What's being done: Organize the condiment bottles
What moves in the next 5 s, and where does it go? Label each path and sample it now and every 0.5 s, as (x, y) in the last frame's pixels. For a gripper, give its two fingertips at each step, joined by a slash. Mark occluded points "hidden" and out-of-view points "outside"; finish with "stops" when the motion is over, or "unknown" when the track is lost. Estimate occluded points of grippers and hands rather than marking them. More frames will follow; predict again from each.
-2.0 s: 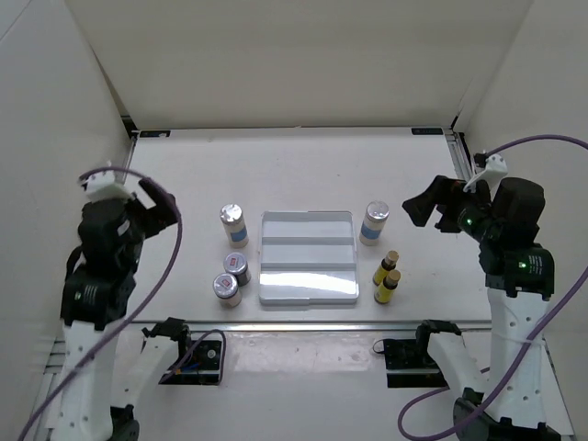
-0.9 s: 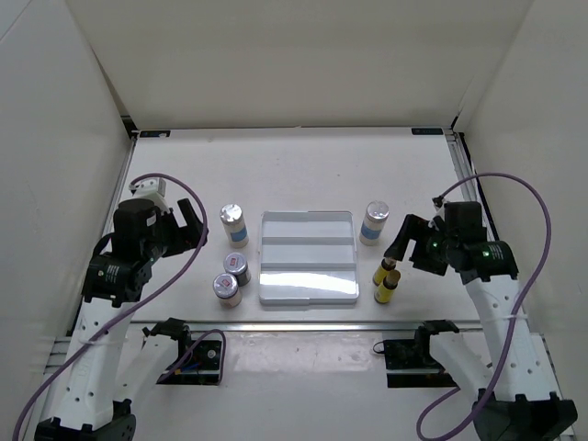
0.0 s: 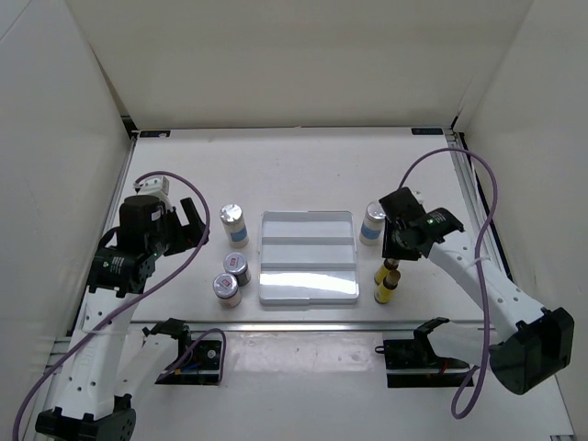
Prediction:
yellow-label bottle with tan cap: (386, 268) (365, 262) (343, 256) (342, 272) stops
yellow-label bottle with tan cap: (387, 287) (387, 287) (387, 287) (387, 287) (387, 287) (387, 287) (387, 287) (387, 287) (386, 280) (372, 237) (310, 237)
robot's right gripper: (389, 254)/(400, 255) (386, 232)/(397, 233) (340, 237)/(350, 235) (339, 258)/(349, 256) (348, 244)/(385, 241) (387, 261)/(417, 269) (390, 271)/(414, 278) (386, 274)/(405, 279) (390, 271)/(401, 273) (371, 221)/(383, 222) (305, 227)/(315, 224)

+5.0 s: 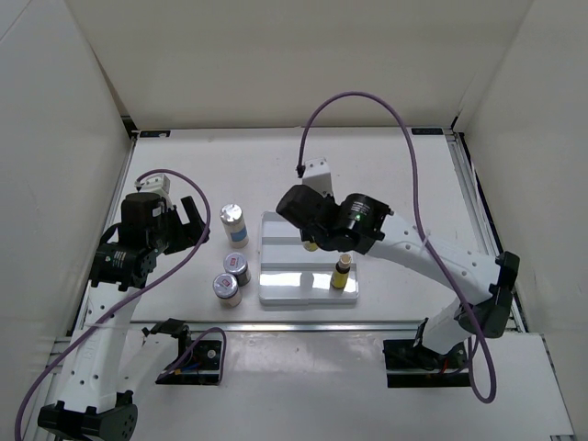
yellow-label bottle with tan cap: (311, 234) (292, 267) (288, 269) stops
blue-label shaker with silver lid: hidden (374, 223) (374, 223) (374, 223) (374, 223) (376, 222) (371, 221) (380, 226) (380, 226) (381, 224) (374, 203)
robot's right gripper: (307, 223)/(319, 220) (286, 255)/(295, 252) (272, 260)/(305, 249) (368, 189)/(405, 196) (367, 207)/(399, 210) (369, 219)/(389, 221) (366, 192)/(367, 192) (353, 207)/(385, 202) (366, 218)/(400, 215) (376, 217)/(396, 217) (378, 205)/(401, 204)

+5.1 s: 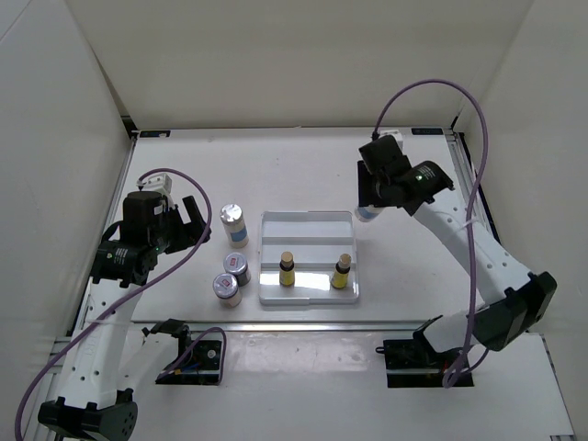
blue-label shaker with silver lid: (372, 199) (348, 216) (331, 228) (327, 234) (334, 240) stops
blue-label shaker with silver lid: (234, 226) (234, 226) (234, 226) (234, 226) (234, 226) (234, 226) (234, 226) (234, 226) (234, 226) (238, 224) (274, 217)
robot's left gripper: (177, 237)/(208, 229) (177, 237)/(208, 229) (177, 237)/(208, 229) (177, 237)/(208, 229) (177, 237)/(208, 229) (178, 237)/(209, 229) (189, 224)/(219, 216) (209, 212)/(238, 209) (219, 218)/(242, 218) (224, 220)/(246, 221) (266, 208)/(288, 213)
robot's right gripper: (368, 198)/(392, 196) (328, 224)/(350, 218) (323, 229)/(344, 223) (318, 237)/(340, 230) (324, 242)/(345, 236) (322, 237)/(354, 227) (383, 229)/(422, 230) (391, 252)/(428, 252) (389, 255)/(426, 255) (386, 256)/(423, 256) (384, 262)/(419, 262)

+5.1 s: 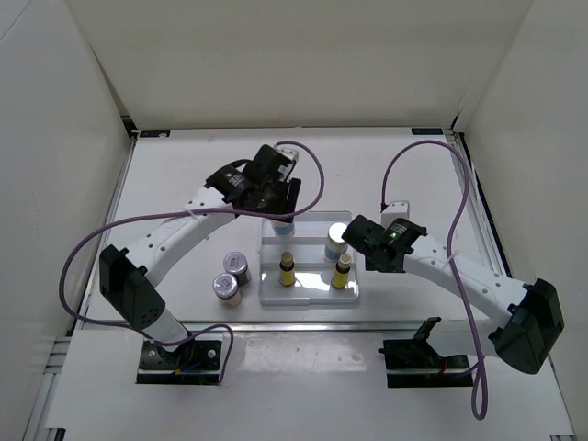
blue-label shaker with silver lid: (282, 215) (285, 234) (285, 240) stops
short dark spice jar: (237, 268) (237, 268) (237, 268) (237, 268) (237, 268) (237, 268) (238, 264) (239, 201) (287, 188) (322, 208) (327, 218)
robot's left gripper: (269, 212)/(291, 217) (272, 229)/(294, 235) (271, 229)/(300, 237) (209, 204)/(242, 204) (216, 254)/(246, 252) (225, 261)/(254, 258) (225, 262)/(247, 260) (225, 191)/(248, 189) (288, 172)/(310, 174) (316, 197)/(337, 202) (320, 206)/(340, 212)

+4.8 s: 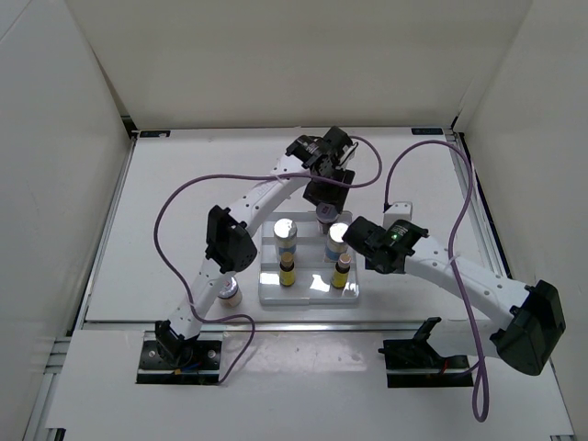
short pale spice jar: (227, 289) (227, 289) (227, 289) (227, 289) (227, 289) (227, 289) (233, 278) (263, 207) (282, 220) stops
robot's left gripper: (320, 206)/(340, 212) (320, 206)/(340, 211) (317, 206)/(344, 214) (257, 167)/(291, 173) (202, 260)/(233, 254) (213, 287)/(243, 278) (220, 276)/(244, 268) (250, 205)/(274, 201) (273, 218)/(296, 220) (273, 221)/(296, 223) (224, 191)/(256, 190)

